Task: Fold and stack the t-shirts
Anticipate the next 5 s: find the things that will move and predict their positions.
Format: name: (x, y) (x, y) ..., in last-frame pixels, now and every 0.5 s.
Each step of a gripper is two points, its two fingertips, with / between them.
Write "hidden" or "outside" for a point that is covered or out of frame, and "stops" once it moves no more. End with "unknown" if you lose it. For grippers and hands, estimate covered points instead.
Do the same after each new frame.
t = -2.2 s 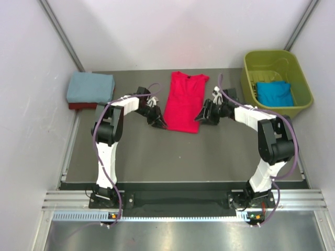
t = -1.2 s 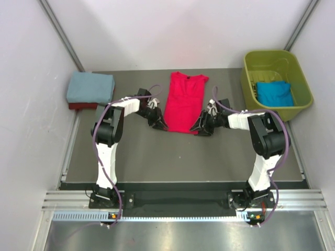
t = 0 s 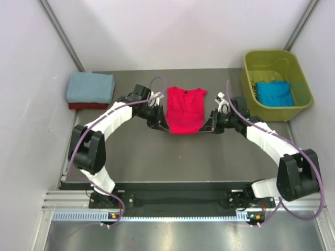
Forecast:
bright red t-shirt: (185, 111) (185, 112) (185, 111) (185, 108) (185, 106) (185, 104) (185, 104) (186, 104) (179, 103) (158, 96) (123, 82)
robot's left gripper: (169, 130)/(170, 130) (171, 126)/(172, 126) (171, 108)/(172, 107) (171, 101)/(172, 100) (172, 93)/(174, 92) (162, 95)/(169, 92) (160, 104)/(165, 100) (171, 103)/(175, 99) (175, 104)/(176, 104) (151, 89)/(152, 89) (120, 73)/(121, 73)
robot's right gripper: (200, 130)/(200, 130) (201, 128)/(201, 128) (200, 105)/(200, 105) (195, 97)/(195, 97) (195, 92)/(197, 93) (194, 92)/(200, 94) (191, 100)/(197, 102) (188, 106)/(195, 108) (188, 105)/(194, 107) (197, 100)/(205, 101) (199, 105)/(208, 107)

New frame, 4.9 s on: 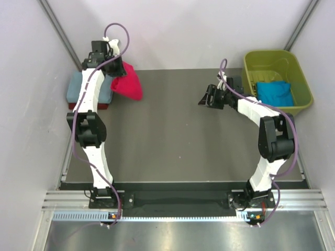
bright red t-shirt: (126, 83) (108, 78) (101, 81) (98, 86) (94, 85) (90, 83) stops
robot's left gripper: (125, 74)/(125, 74) (105, 69)/(105, 69) (93, 70)/(94, 70) (89, 79)/(90, 79) (81, 79)/(82, 79) (80, 79)/(81, 79) (81, 72)/(82, 72) (73, 78)/(88, 82) (67, 86)/(87, 82) (87, 108)/(97, 98) (84, 100)/(91, 90)
robot's right gripper: (199, 104)/(207, 106) (201, 106)/(209, 108) (200, 106)/(209, 108) (201, 109)/(210, 111) (201, 109)/(210, 111) (201, 110)/(210, 112) (202, 112)/(210, 114) (202, 112)/(211, 114) (202, 113)/(211, 115) (205, 114)/(213, 116) (207, 116)/(216, 119)

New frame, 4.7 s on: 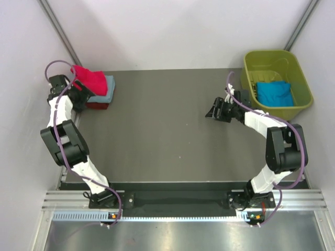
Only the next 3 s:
robot's left gripper: (86, 106)/(95, 95) (83, 96)/(89, 86) (83, 95)/(89, 87) (83, 92)/(87, 87) (85, 89)/(85, 89) (82, 91)/(85, 87) (91, 86)/(98, 79)
robot's right gripper: (207, 116)/(215, 118) (208, 116)/(216, 119) (209, 115)/(218, 118) (211, 117)/(220, 120) (211, 118)/(220, 121) (213, 118)/(222, 120) (214, 113)/(225, 116)

